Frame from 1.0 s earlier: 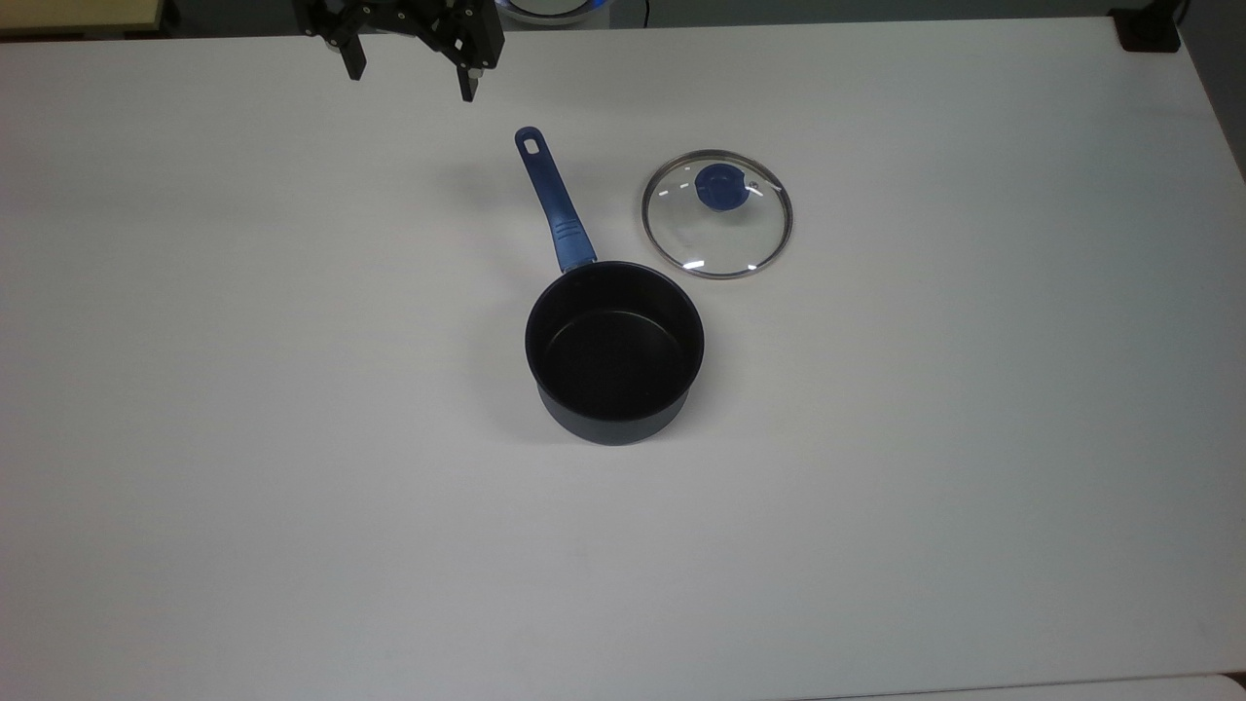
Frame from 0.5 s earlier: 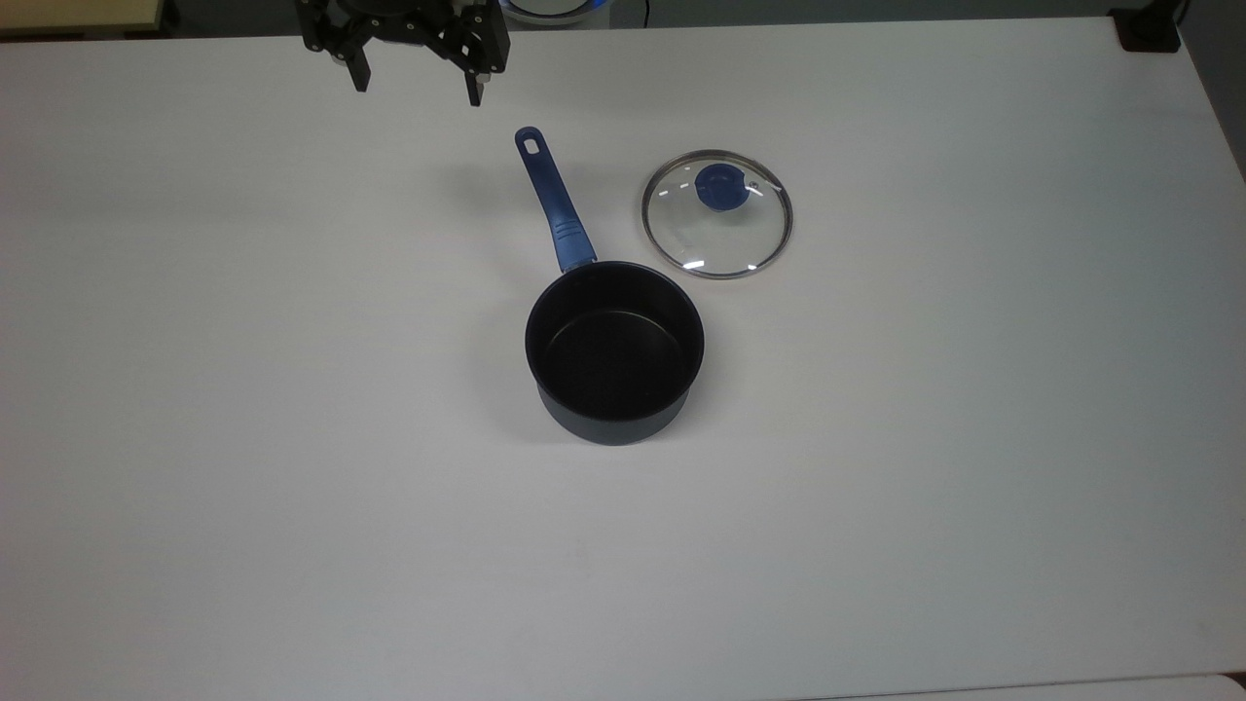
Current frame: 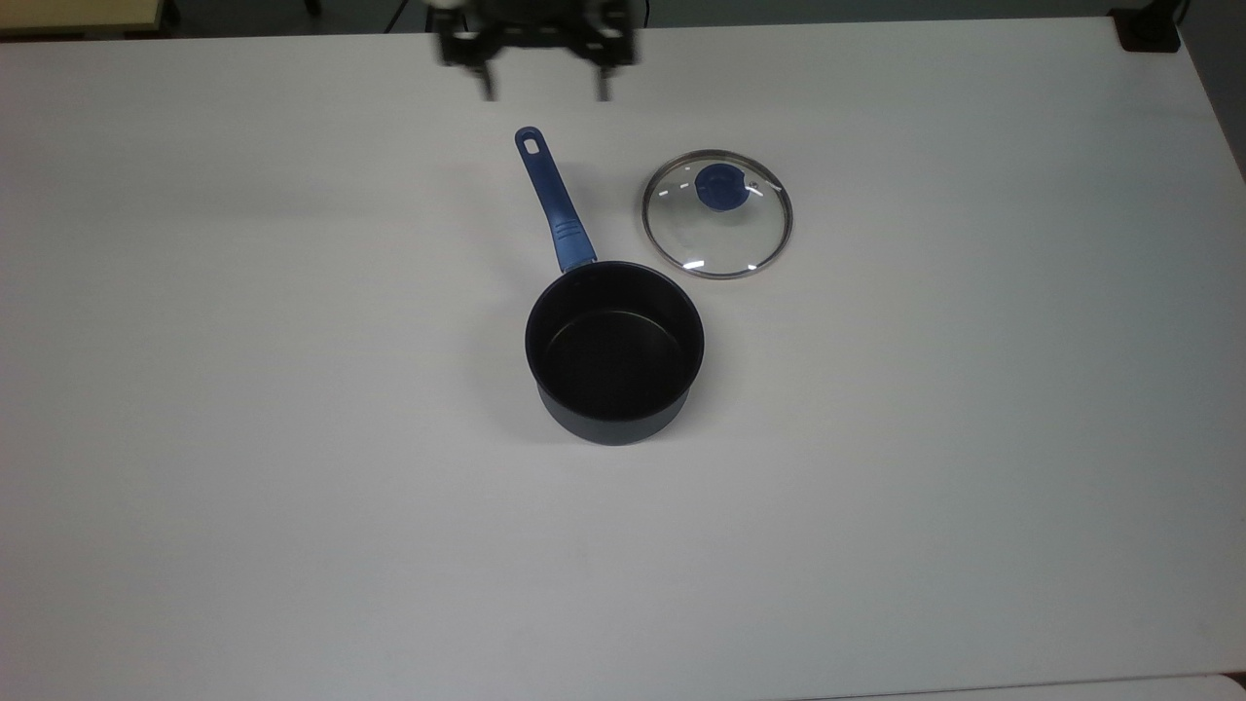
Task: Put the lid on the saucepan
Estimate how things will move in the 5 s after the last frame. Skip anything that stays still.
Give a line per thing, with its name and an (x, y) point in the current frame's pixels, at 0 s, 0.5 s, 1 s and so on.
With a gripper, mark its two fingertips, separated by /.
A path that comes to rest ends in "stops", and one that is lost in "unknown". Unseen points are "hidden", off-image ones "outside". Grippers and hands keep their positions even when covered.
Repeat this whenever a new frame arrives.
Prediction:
glass lid with blue knob: (718, 212) (718, 212) (718, 212) (718, 212) (717, 202) (720, 196) (660, 252) (629, 303) (615, 330) stops
gripper: (500, 94)/(603, 93) (665, 111)/(755, 104) (668, 160)/(745, 152) (692, 207)/(754, 201) (697, 198)/(744, 194) (699, 186)/(753, 183) (627, 233)/(686, 235) (601, 295)/(659, 300) (584, 326)/(642, 334) (580, 330)/(646, 338) (565, 285)/(663, 296)

